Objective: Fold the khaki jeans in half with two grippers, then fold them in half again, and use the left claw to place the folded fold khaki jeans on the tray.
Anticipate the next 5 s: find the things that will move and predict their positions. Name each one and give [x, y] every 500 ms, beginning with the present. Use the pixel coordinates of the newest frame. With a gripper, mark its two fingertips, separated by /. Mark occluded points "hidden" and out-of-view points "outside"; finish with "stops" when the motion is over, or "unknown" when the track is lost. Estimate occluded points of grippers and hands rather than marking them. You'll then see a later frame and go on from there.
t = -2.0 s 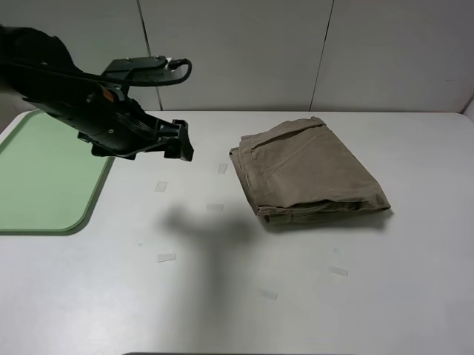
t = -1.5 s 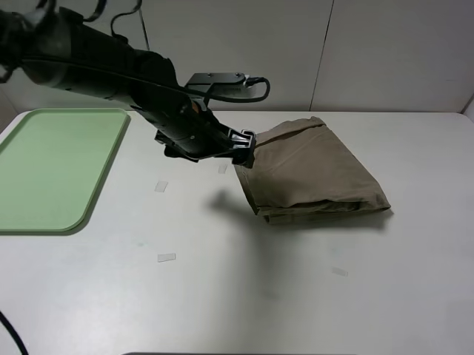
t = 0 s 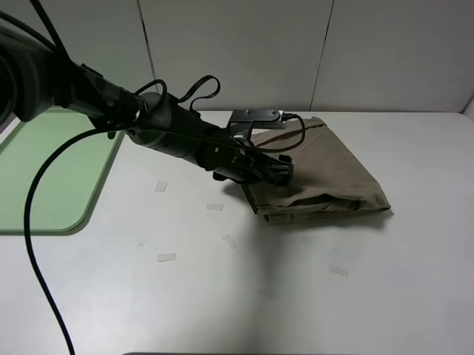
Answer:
folded khaki jeans: [308, 174] [310, 174] [309, 174] [293, 174] [237, 169] [164, 151] [96, 144] [53, 139] [46, 141] [38, 145] [34, 150]
left black gripper: [287, 183]/[265, 197] [280, 183]/[269, 190] [274, 180]/[268, 184] [253, 166]/[248, 169] [201, 151]/[196, 155] [132, 127]/[127, 130] [64, 120]/[59, 123] [9, 119]/[4, 122] [9, 120]/[2, 124] outside outside

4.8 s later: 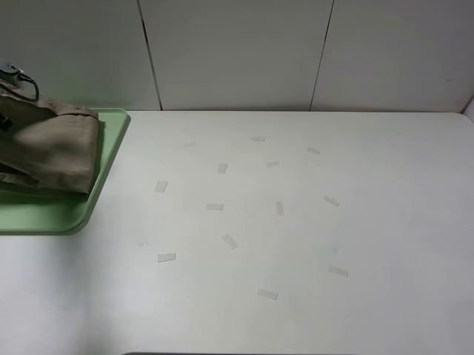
folded khaki jeans: [33, 148] [35, 152] [37, 157] stops
left black gripper: outside outside [13, 123]/[0, 129] [13, 108]/[0, 112] outside outside outside outside outside outside outside

